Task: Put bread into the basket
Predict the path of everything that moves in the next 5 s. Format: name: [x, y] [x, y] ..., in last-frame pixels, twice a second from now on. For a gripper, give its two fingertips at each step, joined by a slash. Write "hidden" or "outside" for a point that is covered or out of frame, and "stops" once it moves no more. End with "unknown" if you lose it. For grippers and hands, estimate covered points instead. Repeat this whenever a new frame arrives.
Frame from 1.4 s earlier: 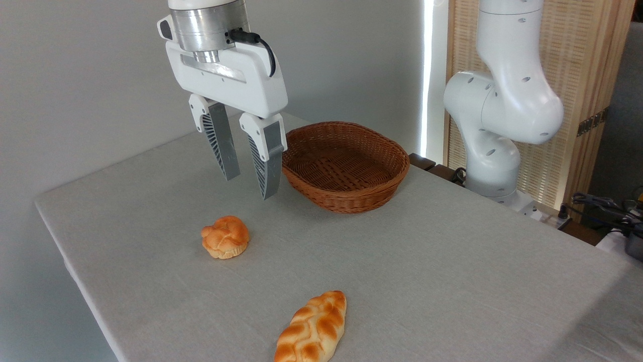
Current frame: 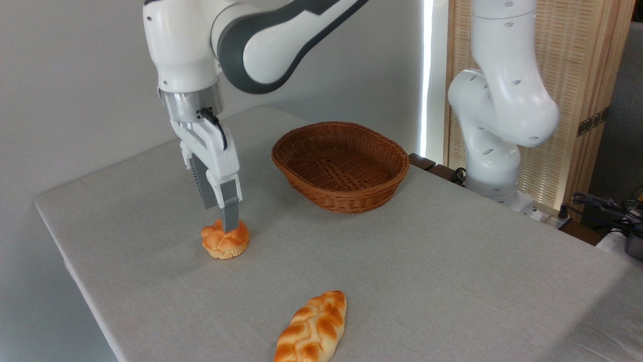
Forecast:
round bread bun: [225, 237] [225, 237] [225, 237] [225, 235] [228, 206] [248, 154] [308, 120] [318, 147] [328, 155] stops
robot gripper: [211, 207]/[231, 231] [208, 218]/[226, 241] [214, 227]/[226, 243] [219, 233]/[223, 238] [222, 202]/[226, 206] [242, 149]/[246, 153] [302, 116]/[303, 119] [312, 133]/[314, 142] [294, 126]/[300, 145] [245, 141]/[265, 161] [237, 155]/[264, 178]

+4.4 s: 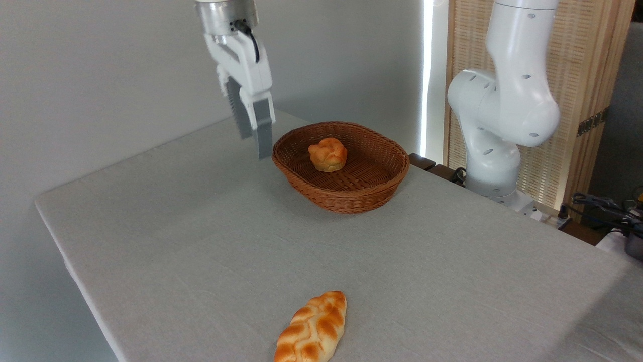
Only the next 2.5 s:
robot gripper: [246, 138]/[265, 158] [238, 152]/[264, 174] [231, 167]/[262, 191] [238, 179]/[275, 202] [244, 184]/[284, 208] [243, 183]/[282, 207]

